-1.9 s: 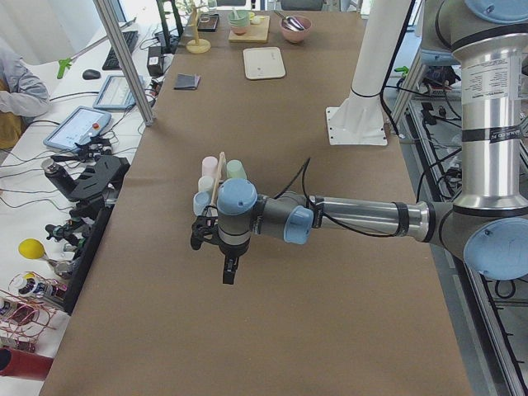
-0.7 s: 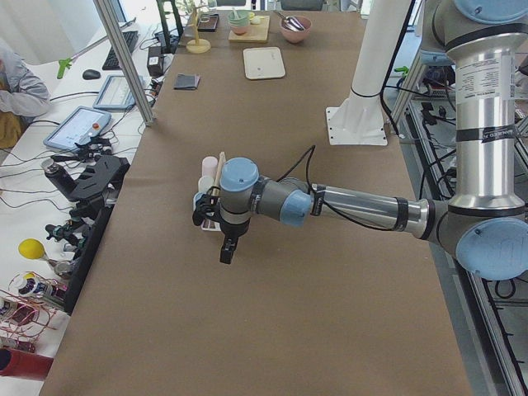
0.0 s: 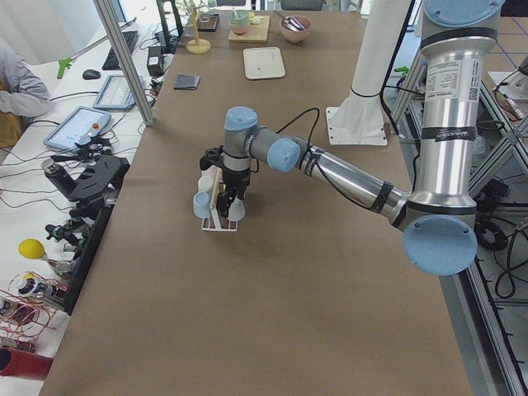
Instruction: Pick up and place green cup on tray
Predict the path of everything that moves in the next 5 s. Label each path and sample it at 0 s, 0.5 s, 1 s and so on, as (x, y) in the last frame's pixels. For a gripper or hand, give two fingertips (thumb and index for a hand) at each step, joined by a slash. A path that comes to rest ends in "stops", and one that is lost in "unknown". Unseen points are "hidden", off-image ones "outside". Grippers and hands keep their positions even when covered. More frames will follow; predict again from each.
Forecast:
robot's left gripper: (225, 218)/(240, 202) (224, 177)/(246, 174) (234, 162)/(257, 165) (244, 151)/(266, 161) (239, 142)/(258, 154) (239, 148)/(255, 160) (235, 154)/(250, 167) (231, 157)/(245, 170) (230, 159)/(243, 172) (226, 161)/(239, 174) (222, 163)/(234, 176)
robot's right gripper: (256, 11)/(256, 4) (255, 11)/(256, 4) (253, 14)/(253, 6) (249, 23)/(250, 17) (256, 41)/(255, 35) (258, 47)/(256, 40) (262, 46)/(259, 40) (264, 46)/(262, 40) (261, 47)/(258, 39) stops

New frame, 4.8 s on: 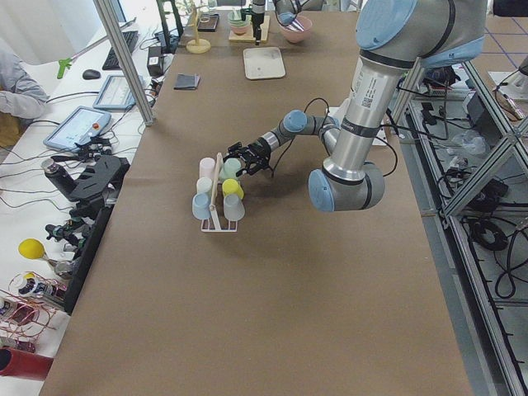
green cup: (231, 170) (230, 170) (228, 167) (226, 163) (227, 158) (232, 152) (236, 147) stops
cream tray: (264, 63) (264, 63) (264, 63) (264, 63) (264, 63) (264, 63) (264, 63) (265, 64) (254, 66) (239, 68) (224, 70)
robot's left gripper: (223, 162)/(235, 175) (222, 163)/(233, 176) (222, 165)/(231, 175) (222, 161)/(231, 171) (225, 152)/(234, 163) (230, 144)/(241, 154) (233, 140)/(245, 151) stops
robot's right gripper: (258, 46)/(256, 39) (260, 47)/(258, 40) (262, 50)/(260, 43) (262, 51)/(260, 44) (263, 51)/(260, 44) (264, 52)/(262, 46) (264, 52)/(262, 48) (263, 52)/(263, 51) (260, 48)/(260, 48) (244, 48)/(244, 47) (231, 55)/(231, 55)

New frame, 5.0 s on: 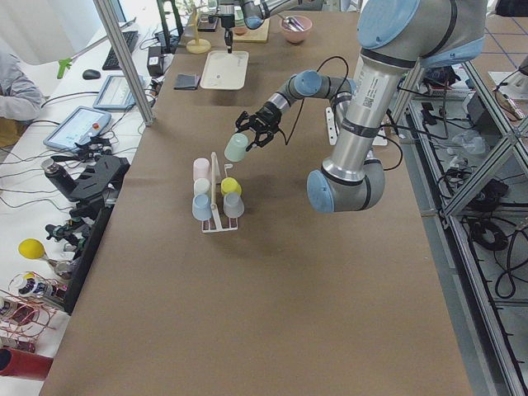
green cup: (236, 147) (237, 145) (237, 144) (238, 142) (236, 131) (234, 121) (234, 113) (234, 106) (233, 99) (231, 98) (229, 97)
cream tray: (224, 70) (227, 79) (229, 87) (231, 96) (237, 112) (241, 123) stops
person's hand: outside outside outside outside outside outside outside outside (79, 76)/(86, 68) (86, 76)/(93, 69) (91, 77)/(98, 70)
robot's left gripper: (233, 140)/(245, 151) (235, 141)/(248, 152) (233, 138)/(246, 148) (236, 137)/(246, 144) (236, 131)/(242, 132) (234, 123)/(239, 121) (235, 116)/(239, 111) (234, 111)/(238, 104) (232, 104)/(237, 96) stops
robot's right gripper: (231, 55)/(231, 55) (232, 62)/(232, 62) (236, 70)/(236, 70) (239, 84)/(239, 84) (245, 98)/(245, 98) (247, 104)/(248, 104) (242, 97)/(244, 94) (235, 69)/(238, 63) (242, 56)/(241, 47) (249, 51)/(248, 42) (250, 51)/(249, 42)

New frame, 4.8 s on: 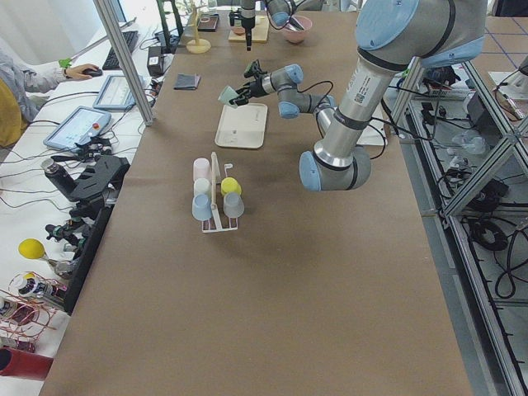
green cup: (229, 97) (228, 95) (227, 94) (226, 97) (228, 101) (231, 105) (233, 109) (232, 110) (230, 112) (229, 114) (226, 114)
person's hand: (92, 77)/(99, 70) (90, 78)/(97, 71) (89, 78)/(96, 72) (89, 78)/(96, 72) (89, 79)/(96, 72) (89, 79)/(96, 72) (88, 79)/(96, 73) (88, 79)/(96, 73) (88, 79)/(96, 73) (88, 79)/(96, 73) (90, 64)/(98, 59)
robot's left gripper: (230, 103)/(235, 94) (229, 106)/(234, 98) (228, 98)/(234, 91) (228, 100)/(233, 94) (229, 106)/(234, 100) (233, 108)/(237, 102) (234, 114)/(238, 107) (233, 116)/(237, 110) (232, 117)/(236, 111) (231, 118)/(234, 112) (228, 119)/(231, 112)

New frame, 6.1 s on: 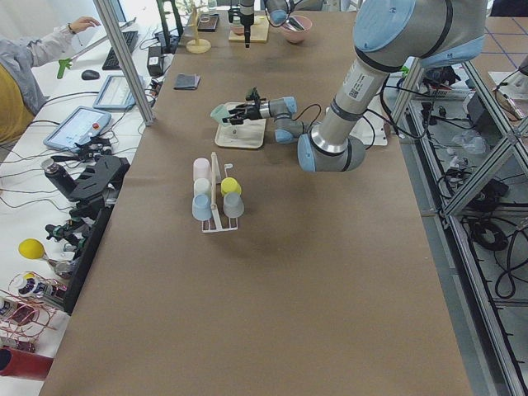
green cup: (221, 116) (223, 117) (227, 118) (230, 119) (233, 119) stops
person's hand: (93, 26)/(101, 24) (122, 40)/(129, 36) (124, 43)/(131, 38) (118, 44)/(125, 40) (96, 45)/(103, 40) (74, 46)/(81, 41) (74, 56)/(80, 51) (81, 69)/(88, 64) (86, 79)/(93, 74) stops
robot's left gripper: (223, 120)/(227, 114) (225, 122)/(229, 115) (229, 122)/(232, 115) (233, 124)/(236, 116) (234, 123)/(237, 116) (235, 124)/(240, 114) (235, 116)/(243, 107) (236, 110)/(244, 102) (235, 105)/(244, 98) (228, 97)/(239, 92) (220, 87)/(232, 84)

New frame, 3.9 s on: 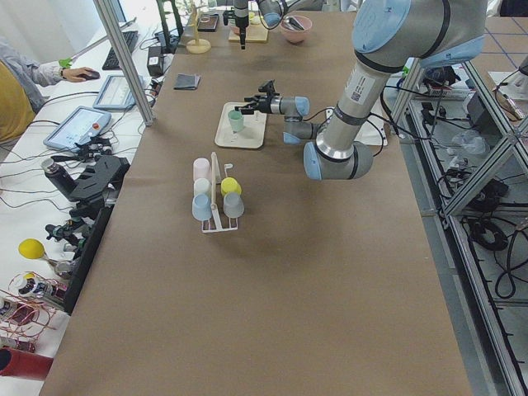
person's hand: (86, 79)/(93, 73) (86, 80)/(94, 74) (86, 80)/(94, 74) (86, 80)/(94, 74) (86, 80)/(94, 74) (94, 72)/(103, 64) (103, 62)/(112, 54) (106, 60)/(114, 52) (101, 65)/(109, 58) (94, 73)/(102, 66) (87, 80)/(95, 73)
robot's left gripper: (235, 107)/(244, 99) (230, 100)/(241, 94) (224, 87)/(236, 83) (197, 95)/(211, 92) (175, 133)/(189, 123) (170, 190)/(178, 171) (194, 236)/(196, 210) (197, 256)/(201, 228) (198, 279)/(206, 251) (205, 283)/(212, 254) (208, 281)/(214, 251)

